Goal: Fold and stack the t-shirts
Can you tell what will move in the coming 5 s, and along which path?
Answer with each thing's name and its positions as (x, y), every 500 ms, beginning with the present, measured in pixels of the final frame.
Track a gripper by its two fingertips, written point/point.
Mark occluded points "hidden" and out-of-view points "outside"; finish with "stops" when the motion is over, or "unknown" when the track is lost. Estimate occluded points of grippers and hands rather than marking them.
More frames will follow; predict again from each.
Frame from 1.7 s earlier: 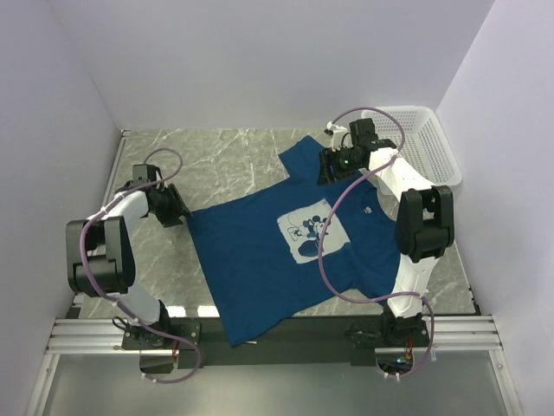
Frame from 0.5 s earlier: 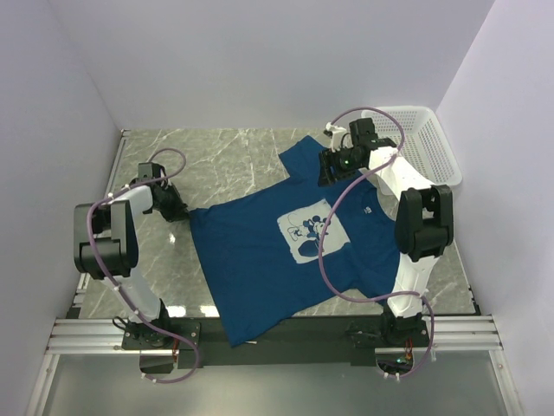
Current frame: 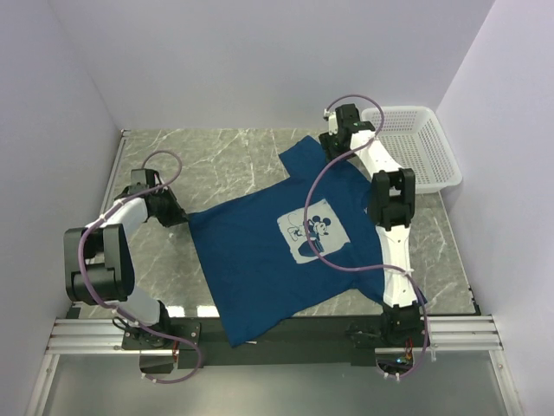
blue t-shirt with cartoon mouse print: (293, 241) (293, 242) (292, 244) (292, 247) (292, 247) (292, 247) (292, 247) (287, 235) (312, 159) (338, 173) (314, 231)
robot's left gripper: (189, 218)/(189, 218) (188, 220)/(188, 220) (184, 219)/(184, 219) (187, 226)/(187, 226) (188, 227)/(188, 227) (188, 227)/(188, 227) (188, 227)/(188, 227) (187, 222)/(187, 222) (142, 123)/(142, 123) (69, 111)/(69, 111) (125, 121)/(125, 121)
robot's right gripper: (328, 164)/(342, 160) (339, 169)/(341, 168) (346, 200)/(347, 200) (331, 147)/(340, 145) (335, 158)/(344, 158) (336, 162)/(344, 162) (335, 164)/(337, 164) (336, 157)/(336, 157) (411, 29)/(411, 29) outside (479, 43)/(479, 43)

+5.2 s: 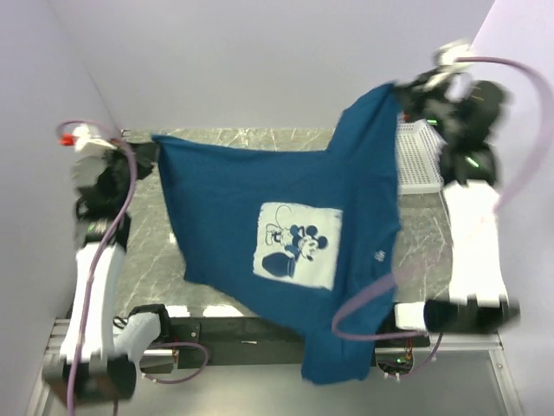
blue t-shirt with cartoon mouse print: (293, 231) (276, 218) (272, 209) (271, 207) (270, 211) (269, 215) (269, 219) (269, 221) stops
robot's left gripper: (157, 141)/(157, 141) (183, 155)/(183, 155) (184, 133)/(184, 133) (185, 141)/(185, 141) (180, 148)/(180, 148) (180, 148)/(180, 148) (180, 151)/(180, 151) (180, 160)/(180, 160) (155, 180)/(166, 168) (132, 182)/(143, 166) (145, 195)/(155, 180)
robot's right gripper: (391, 86)/(391, 86) (322, 122)/(322, 122) (338, 107)/(338, 107) (339, 115)/(339, 115) (335, 133)/(335, 133) (335, 142)/(335, 142) (335, 156)/(335, 156) (334, 165)/(334, 165) (335, 173)/(335, 173) (335, 179)/(335, 179) (332, 198)/(332, 198)

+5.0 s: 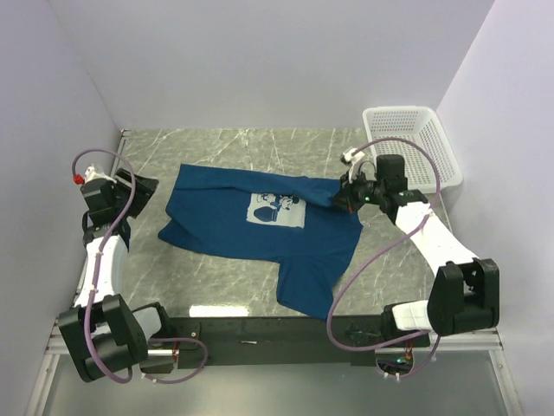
robot's left gripper: (145, 196)/(156, 181) (152, 203)/(163, 189) (159, 210)/(171, 198) (162, 212)/(174, 201) (163, 213)/(175, 202) (163, 215)/(175, 203) (166, 255)/(169, 248) (165, 239)/(165, 238) (192, 196)/(196, 190) (191, 194)/(200, 184) (211, 194)/(218, 189)
robot's right gripper: (331, 200)/(331, 200) (332, 221)/(351, 202) (314, 215)/(326, 213) (314, 214)/(320, 213) (310, 213)/(310, 213) (289, 238)/(298, 223) (315, 291)/(308, 270) (313, 295)/(306, 275) (313, 293)/(307, 275) stops

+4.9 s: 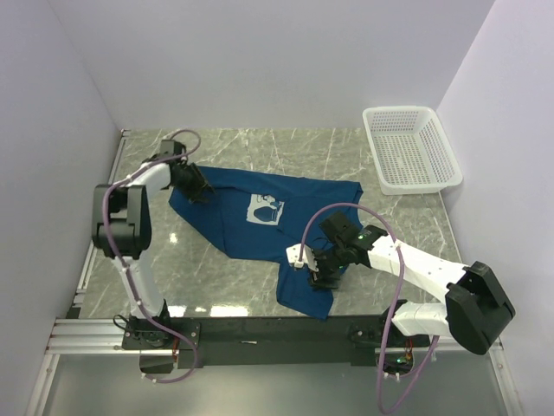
blue t-shirt with cartoon mouse print: (274, 224) (274, 224) (274, 224) (274, 224) (274, 224) (274, 224) (270, 220) (266, 217) (264, 215) (261, 213) (258, 214)
robot's left gripper: (208, 200)/(215, 193) (209, 198)/(215, 195) (210, 198)/(211, 198) (211, 192)/(211, 192) (212, 199)/(212, 199) (212, 199)/(212, 199) (187, 221)/(187, 221) (174, 222)/(174, 222) (162, 220)/(162, 220) (157, 228)/(157, 228) (153, 245)/(153, 245)
robot's right gripper: (313, 290)/(308, 273) (313, 290)/(309, 273) (312, 289)/(309, 273) (323, 297)/(315, 281) (331, 321)/(320, 310) (322, 314)/(322, 314) (323, 278)/(323, 278) (318, 229)/(318, 229) (319, 219)/(319, 219) (325, 206)/(325, 206) (328, 199)/(328, 199)

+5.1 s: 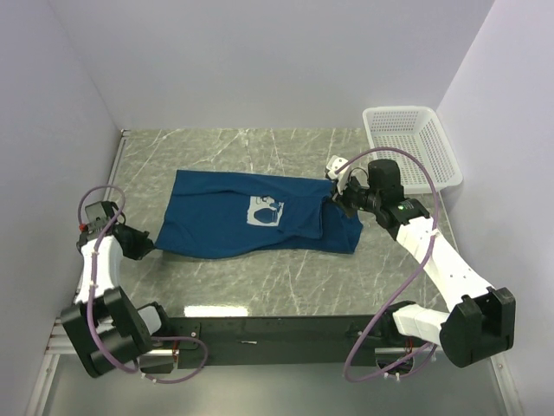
robot's left gripper: (153, 246)/(153, 246) (152, 255)/(156, 244) (149, 212)/(169, 199) (168, 217)/(181, 222) (152, 215)/(172, 226) (141, 243)/(158, 248) (151, 247)/(163, 251) (155, 252)/(165, 256) (158, 254)/(165, 256) (136, 225)/(165, 227) (139, 219)/(150, 205)

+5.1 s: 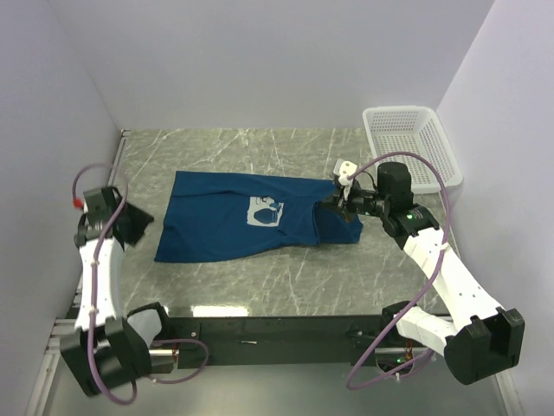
robot's left gripper: (144, 231)/(152, 218) (150, 262)/(156, 247) (155, 267)/(160, 255) (156, 257)/(156, 257) (163, 241)/(163, 241) (156, 238)/(156, 238) (157, 229)/(157, 229) (155, 220)/(155, 220) (163, 212)/(163, 212) (162, 205)/(162, 205) (164, 203)/(164, 203)
robot's right gripper: (318, 203)/(318, 203) (318, 203)/(318, 203) (318, 204)/(318, 204) (318, 205)/(318, 205) (321, 205)/(321, 205) (332, 191)/(332, 191) (338, 185)/(338, 185) (337, 181)/(337, 181) (337, 181)/(337, 181) (340, 178)/(340, 178) (341, 178)/(341, 178)

